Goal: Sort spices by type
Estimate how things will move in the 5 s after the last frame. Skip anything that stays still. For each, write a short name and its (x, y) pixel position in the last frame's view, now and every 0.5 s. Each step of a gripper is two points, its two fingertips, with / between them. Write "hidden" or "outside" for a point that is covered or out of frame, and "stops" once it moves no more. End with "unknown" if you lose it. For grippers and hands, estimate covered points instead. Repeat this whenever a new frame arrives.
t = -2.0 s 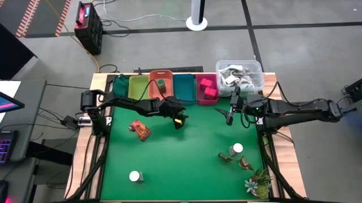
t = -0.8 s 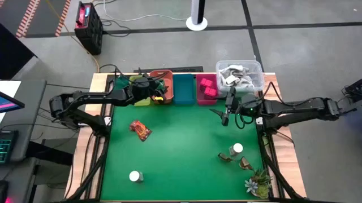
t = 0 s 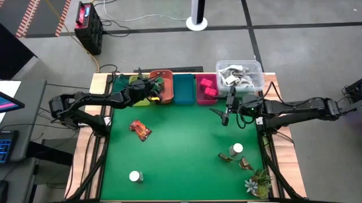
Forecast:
robot's left gripper: (159, 81)/(163, 86) (159, 85)/(163, 90) (158, 85)/(163, 90) (159, 85)/(164, 90) (157, 84)/(161, 91) (154, 85)/(158, 93) (154, 89)/(158, 98) (155, 91)/(157, 96) (154, 87)/(157, 93) (159, 89)/(160, 95) (159, 89)/(160, 95)

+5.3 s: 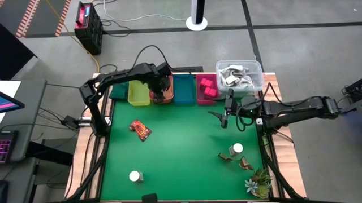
robot's left gripper: (160, 91)/(161, 97) (160, 88)/(161, 96) (157, 90)/(157, 98) (150, 112)/(149, 122) (144, 126)/(143, 136) (153, 147)/(153, 158) (147, 165)/(146, 177) (142, 169)/(139, 181) (142, 172)/(139, 185) (143, 170)/(141, 183) (143, 170)/(141, 180)
robot's right gripper: (208, 111)/(211, 99) (208, 111)/(211, 99) (208, 111)/(211, 99) (208, 111)/(211, 99) (208, 111)/(211, 99) (208, 111)/(211, 100) (209, 112)/(211, 100) (206, 115)/(209, 104) (203, 115)/(207, 104) stops

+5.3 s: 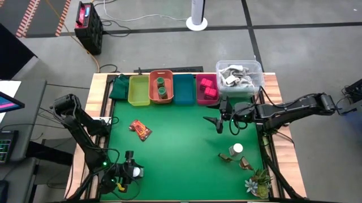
white-lidded spice jar: (137, 173) (150, 150) (163, 127) (175, 105) (183, 81) (184, 81) (183, 83) stops
robot's left gripper: (144, 169)/(142, 177) (155, 155)/(154, 163) (174, 128)/(174, 136) (181, 100)/(182, 107) (188, 76)/(190, 82) (189, 76)/(191, 81) (187, 74)/(190, 82) (194, 87)/(195, 98) (198, 108)/(197, 118) (197, 114)/(196, 124) (188, 115)/(189, 124)
robot's right gripper: (203, 117)/(206, 106) (203, 117)/(206, 106) (203, 116)/(206, 105) (209, 114)/(212, 103) (209, 111)/(212, 100) (209, 109)/(212, 98) (210, 110)/(213, 99) (217, 120)/(219, 109) (229, 137)/(229, 126) (234, 151)/(233, 136) (238, 153)/(237, 138)

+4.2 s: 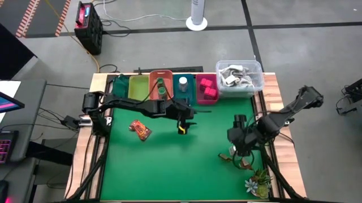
robot's left gripper: (197, 114)/(196, 123) (196, 117)/(195, 127) (184, 111)/(185, 121) (178, 108)/(179, 118) (178, 107)/(179, 117) (173, 94)/(177, 104) (158, 88)/(162, 94) (154, 91)/(157, 97) (155, 96)/(158, 103) stops
robot's right gripper: (231, 143)/(231, 131) (237, 153)/(236, 138) (237, 154)/(236, 139) (237, 156)/(236, 143) (235, 150)/(233, 142) (222, 130)/(220, 122) (195, 109)/(193, 101) (187, 95)/(186, 88) (186, 96)/(185, 89) (186, 97)/(185, 88) (188, 93)/(188, 83)

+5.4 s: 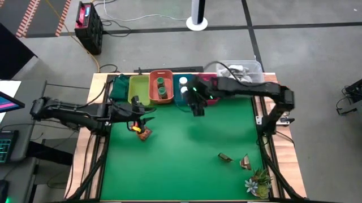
robot's left gripper: (153, 110)/(155, 117) (146, 124)/(146, 130) (148, 133)/(150, 139) (142, 137)/(145, 144) (140, 141)/(141, 147) (142, 136)/(144, 142) (142, 134)/(144, 140) (140, 134)/(141, 137) (140, 134)/(140, 134) (137, 128)/(137, 128) (132, 112)/(132, 112)
robot's right gripper: (187, 105)/(186, 94) (188, 119)/(188, 107) (191, 115)/(192, 103) (191, 114)/(192, 102) (197, 109)/(200, 98) stops

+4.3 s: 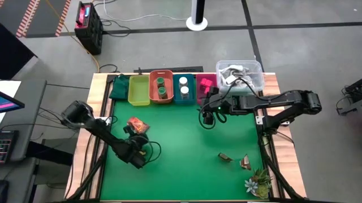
red-orange spice packet: (138, 126) (141, 127) (144, 128) (147, 129) (147, 129) (146, 130) (142, 108) (138, 89) (137, 84) (140, 87) (142, 91)
robot's left gripper: (141, 134)/(141, 134) (134, 118)/(134, 118) (139, 116)/(139, 116) (143, 123)/(148, 127) (143, 123)/(148, 128) (147, 128)/(148, 128) (144, 107)/(144, 107) (137, 84)/(137, 84) (136, 82)/(136, 82) (140, 81)/(140, 81) (141, 88)/(141, 88)
robot's right gripper: (197, 109)/(199, 98) (197, 110)/(199, 99) (196, 110)/(198, 99) (196, 111)/(198, 100) (196, 112)/(198, 101) (196, 112)/(198, 101) (196, 111)/(198, 100) (195, 111)/(197, 100) (195, 111)/(197, 100) (187, 110)/(189, 98) (163, 110)/(164, 98)

